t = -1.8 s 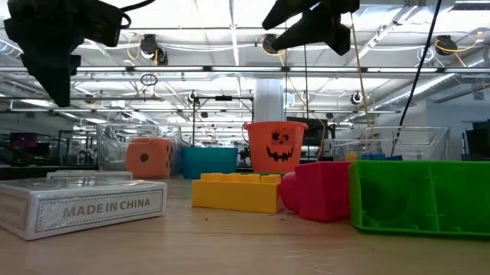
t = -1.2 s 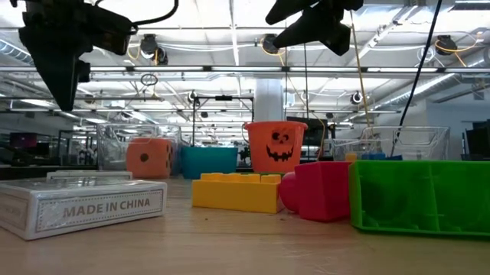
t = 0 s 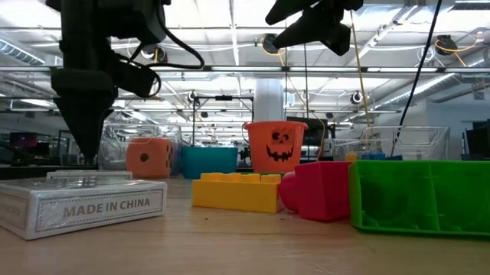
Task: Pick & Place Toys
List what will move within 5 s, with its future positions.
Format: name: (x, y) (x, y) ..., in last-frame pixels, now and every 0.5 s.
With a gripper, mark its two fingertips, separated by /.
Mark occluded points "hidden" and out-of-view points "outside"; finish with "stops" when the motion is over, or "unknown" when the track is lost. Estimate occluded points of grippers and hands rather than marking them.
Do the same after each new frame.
white playing card box: (90, 180) (90, 180) (90, 180) (89, 180) (89, 180) (89, 177) (113, 127) (143, 65) (173, 3) (191, 9) (213, 6)
robot's left gripper: (93, 153)/(89, 157) (100, 162)/(96, 167) (98, 170)/(96, 175) (93, 179)/(89, 183) (94, 179)/(90, 182) (92, 179)/(90, 181) (118, 141)/(120, 131) (161, 53)/(164, 18) (178, 14)/outside (193, 24)/(195, 1) (215, 16)/outside
robot's right gripper: (270, 28)/(277, 48) (270, 28)/(277, 48) (270, 27)/(277, 48) (271, 28)/(278, 48) (271, 28)/(278, 49) (270, 27)/(277, 48) (260, 12)/(268, 35) outside outside/(242, 7) outside/(239, 19) outside/(239, 19)

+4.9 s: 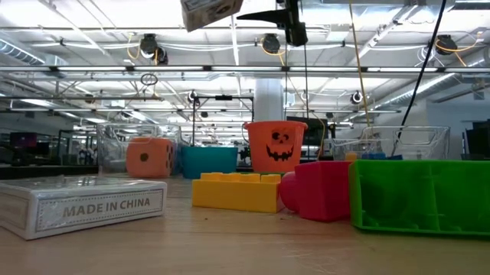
white playing card box: (212, 7) (215, 5) (214, 4) (217, 7) (222, 5) (227, 2) (230, 1) hidden hidden hidden hidden
robot's left gripper: (212, 18)/outside (216, 15)/outside (216, 16)/outside (211, 8)/outside outside outside outside outside outside outside outside
robot's right gripper: outside/(239, 19) outside/(239, 17) outside/(237, 8) (234, 1)/(237, 11) outside/(234, 6) outside outside outside outside outside outside

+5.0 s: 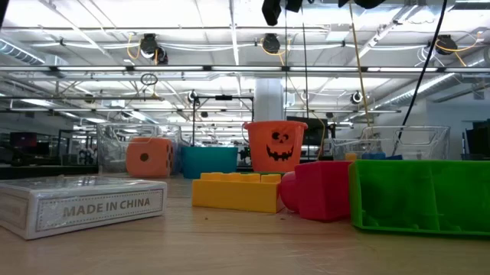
white playing card box: hidden hidden (214, 1) (215, 46) (221, 88) (211, 111) (211, 132) (211, 143) (211, 150) (211, 153) (215, 152)
robot's left gripper: outside outside outside (208, 35)/(207, 34) (222, 77)/(222, 74) (215, 99)/(215, 97) (216, 120)/(216, 119) (217, 129)/(217, 129) (220, 136)/(220, 135) (217, 141)/(217, 140) (221, 140)/(221, 139)
robot's right gripper: outside outside outside/(250, 4) outside/(245, 6) (280, 59)/(287, 73) (294, 76)/(300, 84) (318, 92)/(325, 102) (323, 95)/(331, 106) stops

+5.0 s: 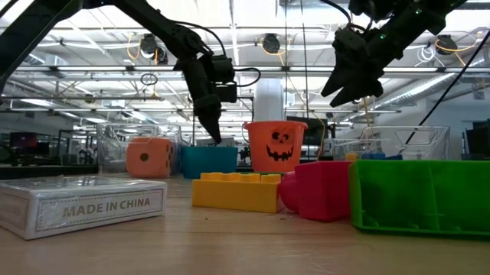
robot's left gripper: (221, 140)/(221, 139) (221, 140)/(221, 139) (218, 148)/(218, 147) (217, 150)/(217, 149) (217, 150)/(217, 149) (216, 146)/(218, 145) (228, 82)/(231, 77) (199, 6)/outside outside outside outside
robot's right gripper: (323, 96)/(332, 106) (323, 96)/(332, 106) (323, 96)/(332, 106) (324, 97)/(333, 107) (324, 97)/(333, 107) (324, 97)/(333, 107) (323, 96)/(331, 106) (303, 69)/(311, 82) (296, 54)/(303, 68) stops

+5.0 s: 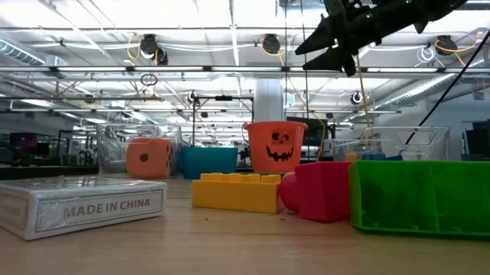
robot's right gripper: (296, 54)/(303, 68) (296, 54)/(303, 68) (296, 54)/(303, 68) (296, 54)/(303, 68) (296, 54)/(303, 68) (294, 45)/(300, 60) outside/(291, 9) outside outside/(456, 7) outside outside/(471, 161)

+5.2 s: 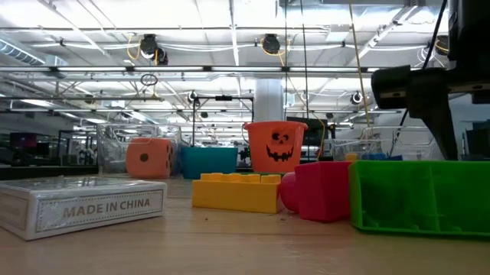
white toy building block: hidden hidden hidden (407, 111) (378, 93) (341, 69) (365, 89) (371, 118) (379, 142) (377, 149) (377, 150)
robot's right gripper: outside/(462, 168) outside/(455, 200) outside/(474, 207) (466, 162)/(421, 159) (375, 80)/(360, 83) (341, 69)/(343, 72) (365, 87)/(372, 87) (369, 117)/(378, 117) (375, 144)/(385, 143) (370, 149)/(381, 148) (367, 151)/(378, 150)

